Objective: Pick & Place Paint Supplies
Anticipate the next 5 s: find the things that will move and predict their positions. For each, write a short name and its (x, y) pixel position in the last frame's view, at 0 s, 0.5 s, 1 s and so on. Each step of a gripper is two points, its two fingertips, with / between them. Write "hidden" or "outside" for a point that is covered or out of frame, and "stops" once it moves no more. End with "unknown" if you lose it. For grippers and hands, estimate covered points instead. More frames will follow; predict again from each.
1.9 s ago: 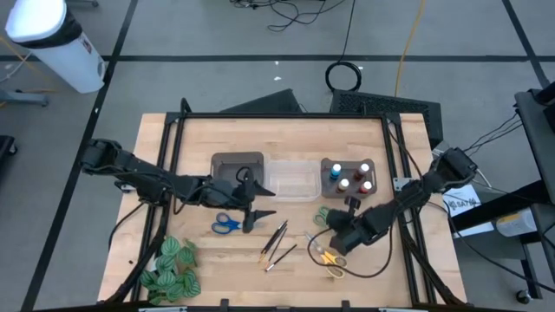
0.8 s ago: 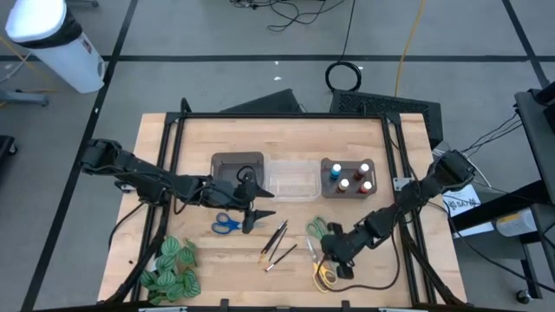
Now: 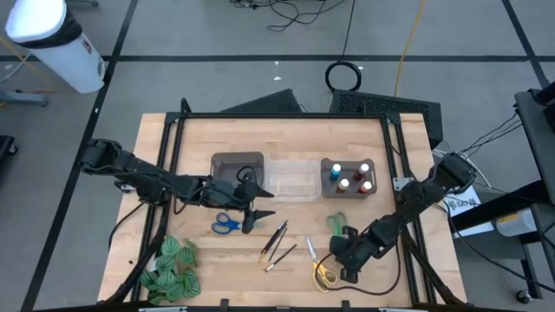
green scissors: (338, 231) (342, 224) (340, 225) (330, 230) (328, 231) (329, 231) (327, 231) (327, 231) (327, 231) (326, 231) (324, 234)
robot's right gripper: (339, 256)/(339, 256) (341, 234)/(341, 234) (349, 210)/(349, 210) (327, 220)/(327, 220) (323, 257)/(323, 257) (328, 260)/(328, 260) (343, 248)/(343, 248) (350, 240)/(350, 240) (346, 240)/(346, 240) (343, 243)/(343, 243) (344, 245)/(344, 245)

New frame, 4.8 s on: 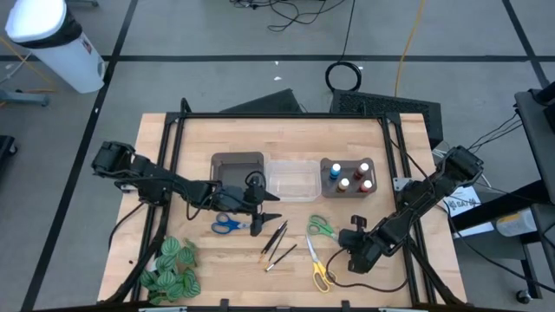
green scissors: (326, 231) (320, 240) (315, 248) stops
black paintbrush with silver ferrule: (281, 257) (279, 261) (277, 264) (277, 264) (277, 264) (277, 264) (278, 267) (280, 270) (282, 273) stops
robot's left gripper: (281, 199)/(282, 215) (281, 199)/(282, 215) (281, 201)/(282, 216) (287, 233)/(284, 250) (296, 233)/(292, 248) (296, 235)/(290, 248) (301, 231)/(297, 244) (300, 231)/(300, 247) (302, 234)/(303, 250) (303, 232)/(304, 247) (305, 241)/(306, 252)

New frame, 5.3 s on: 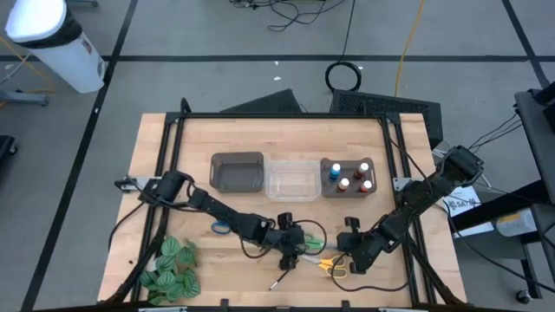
robot's left gripper: (301, 235)/(303, 252) (303, 236)/(304, 247) (303, 236)/(303, 240) (302, 240)/(302, 240) (304, 238)/(304, 245) (306, 242)/(305, 251) (306, 255)/(304, 264) (307, 239)/(310, 252) (303, 237)/(306, 255) stops

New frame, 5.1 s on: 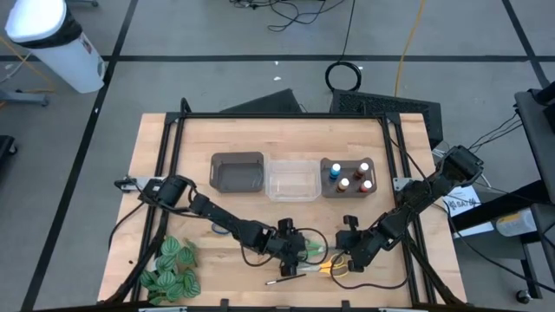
green scissors: (316, 250) (315, 248) (314, 250) (315, 249) (318, 245) stops
robot's left gripper: (302, 240)/(304, 257) (301, 240)/(303, 256) (301, 248)/(301, 250) (301, 247)/(301, 247) (308, 241)/(308, 242) (304, 236)/(304, 237) stops
robot's right gripper: (336, 249)/(336, 249) (336, 249)/(336, 249) (336, 249)/(336, 249) (336, 249)/(336, 249) (335, 274)/(335, 274) (355, 247)/(355, 247) (350, 230)/(352, 227) (344, 232)/(347, 225) (347, 242)/(348, 236) (343, 238)/(343, 231) (342, 237)/(341, 232)

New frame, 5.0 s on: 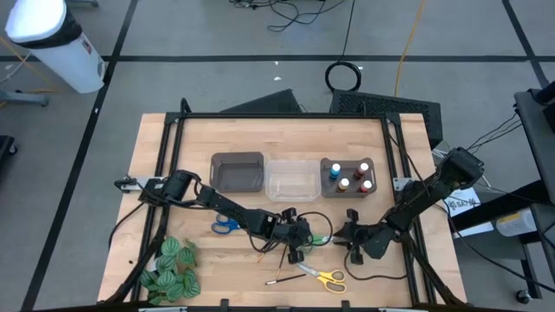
green scissors: (318, 241) (318, 241) (316, 244) (310, 249) (300, 238) (290, 208) (288, 193) (285, 179) (285, 173) stops
robot's left gripper: (303, 236)/(303, 237) (304, 237)/(304, 238) (311, 237)/(312, 240) (301, 232)/(301, 233) (258, 184)/(266, 193) stops
robot's right gripper: (342, 237)/(341, 232) (343, 234)/(343, 232) (336, 240)/(336, 238) (327, 249)/(327, 247) (318, 231)/(318, 229) (306, 198)/(306, 196) (304, 181)/(305, 180) (300, 183)/(301, 181) stops

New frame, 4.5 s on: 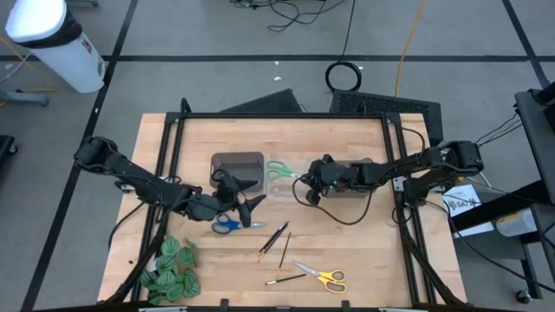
yellow scissors: (323, 276) (323, 276) (323, 276) (323, 276) (323, 276) (323, 276) (323, 276) (322, 276) (314, 273) (306, 269) (303, 264)
black paintbrush with silver ferrule: (285, 279) (285, 279) (285, 279) (285, 279) (285, 279) (285, 279) (285, 279) (285, 279) (285, 282) (287, 290) (289, 298)
robot's left gripper: (258, 181)/(266, 195) (258, 181)/(266, 195) (258, 181)/(266, 195) (258, 181)/(266, 195) (258, 182)/(266, 195) (258, 182)/(266, 195) (258, 185)/(266, 198) (258, 186)/(266, 200) (258, 186)/(266, 200) (268, 213)/(271, 228) (274, 214)/(277, 229)
robot's right gripper: (300, 178)/(300, 177) (297, 180)/(298, 179) (296, 181)/(298, 178) (296, 182)/(298, 176) (311, 229)/(310, 223) (332, 294)/(332, 293) (313, 296)/(311, 289) (341, 297)/(339, 290) (331, 271)/(331, 264) (322, 251)/(323, 245) (317, 240)/(318, 234)

